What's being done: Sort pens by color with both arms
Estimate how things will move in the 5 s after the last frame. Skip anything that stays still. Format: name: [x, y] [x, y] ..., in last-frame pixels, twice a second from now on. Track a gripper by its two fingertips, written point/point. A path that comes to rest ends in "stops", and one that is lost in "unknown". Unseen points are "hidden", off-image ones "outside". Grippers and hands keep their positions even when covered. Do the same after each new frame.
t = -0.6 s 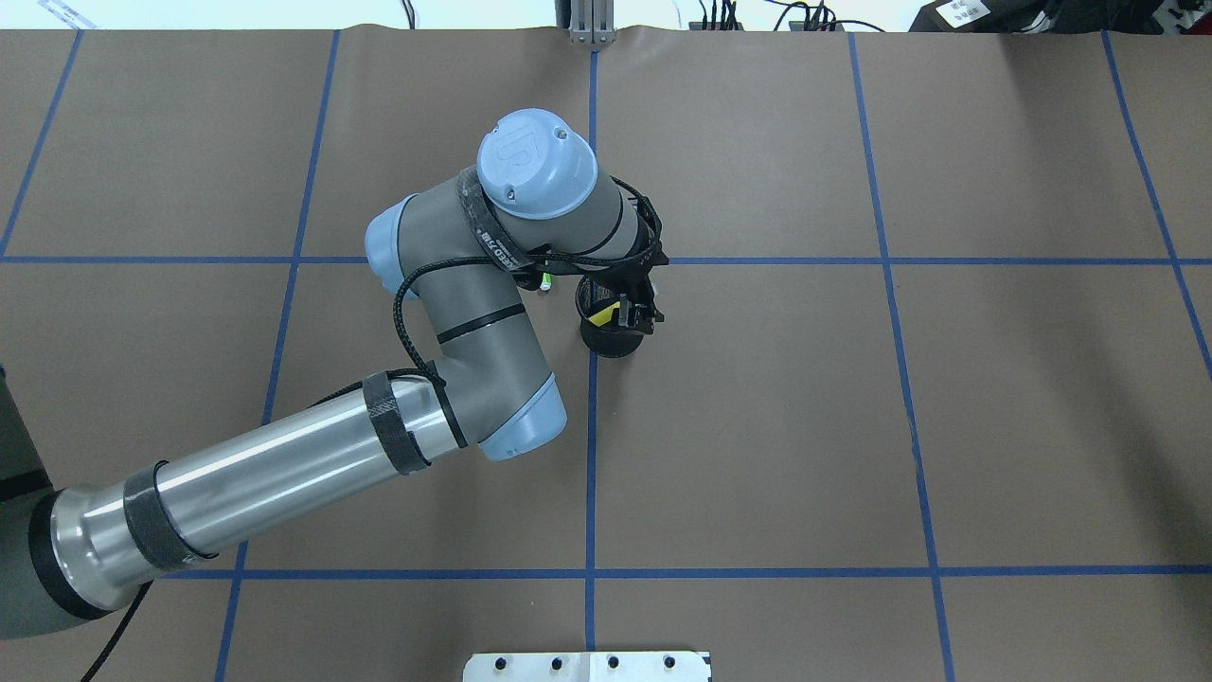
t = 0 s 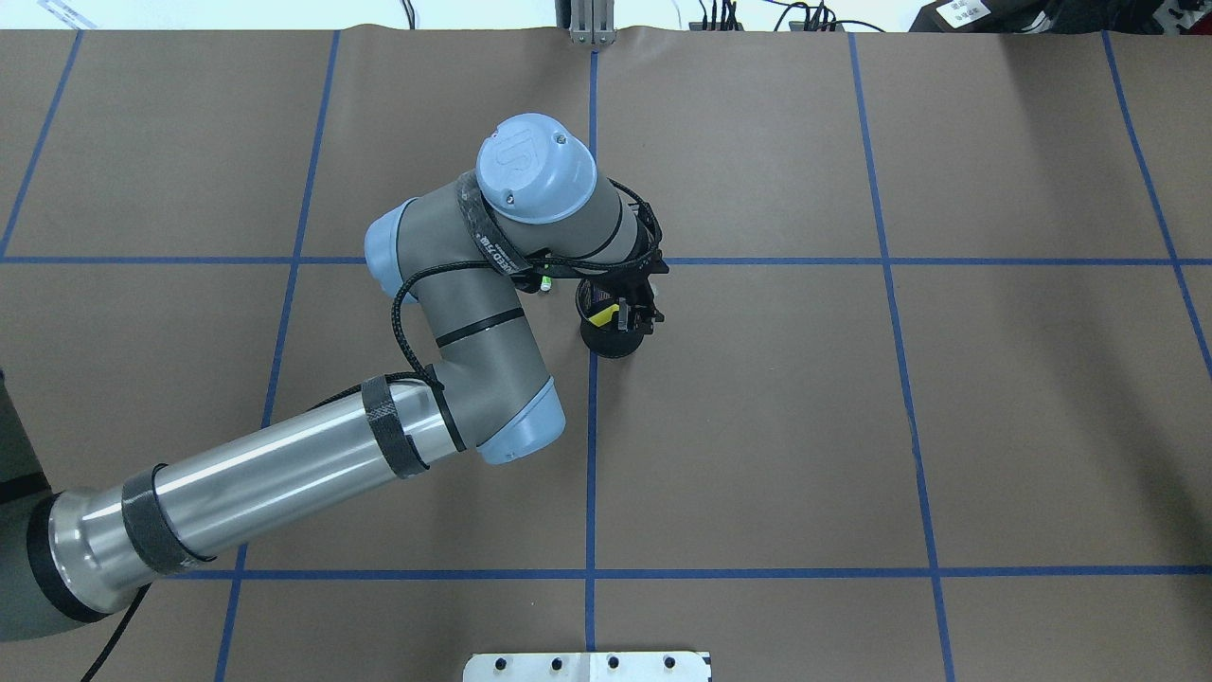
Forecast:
yellow highlighter pen: [606, 314] [605, 313] [604, 311] [601, 305] [599, 296] [589, 260] hidden [528, 172] [524, 182] [517, 200] [509, 218]
robot's left gripper: [657, 316]/[662, 271] [654, 311]/[659, 271] [653, 308]/[656, 279] [652, 301]/[654, 289] [658, 293]/[660, 281] [647, 258]/[650, 244] [618, 213]/[625, 201] [567, 201]/[579, 193] [517, 218]/[528, 213] [511, 239]/[522, 235] [500, 241]/[522, 235]

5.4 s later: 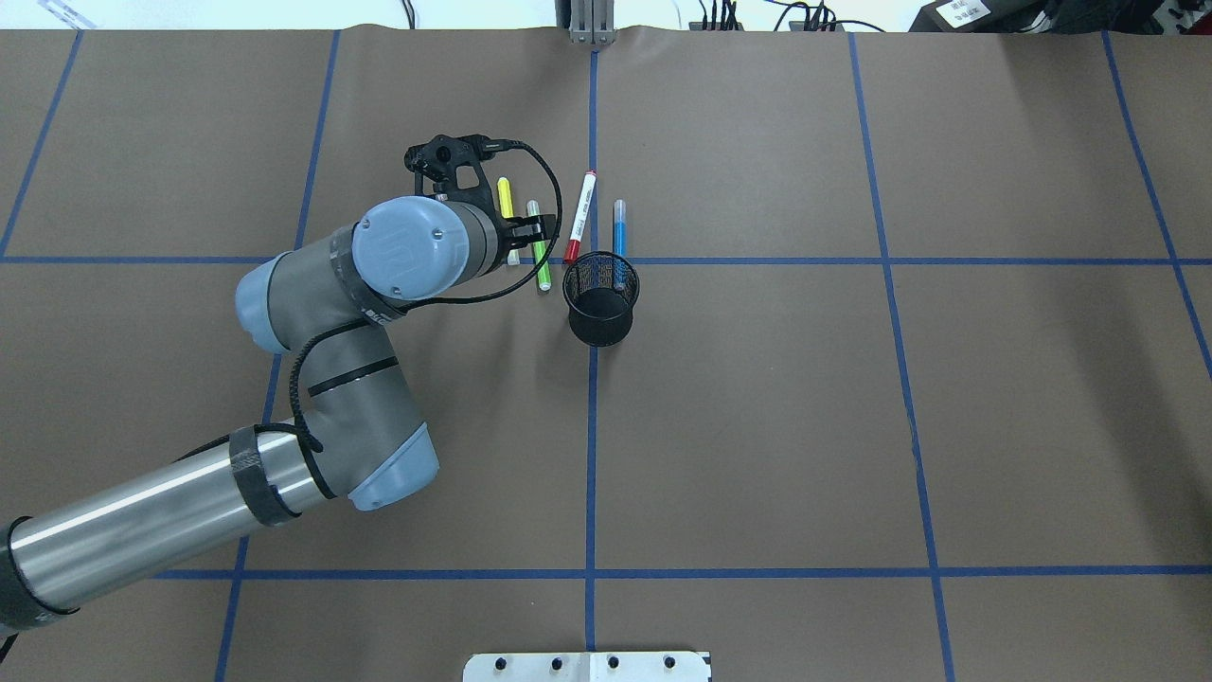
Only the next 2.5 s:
robot's left gripper: [470, 239]/[536, 228] [377, 205]/[452, 204] [161, 97]/[244, 107] outside/[43, 48] outside outside

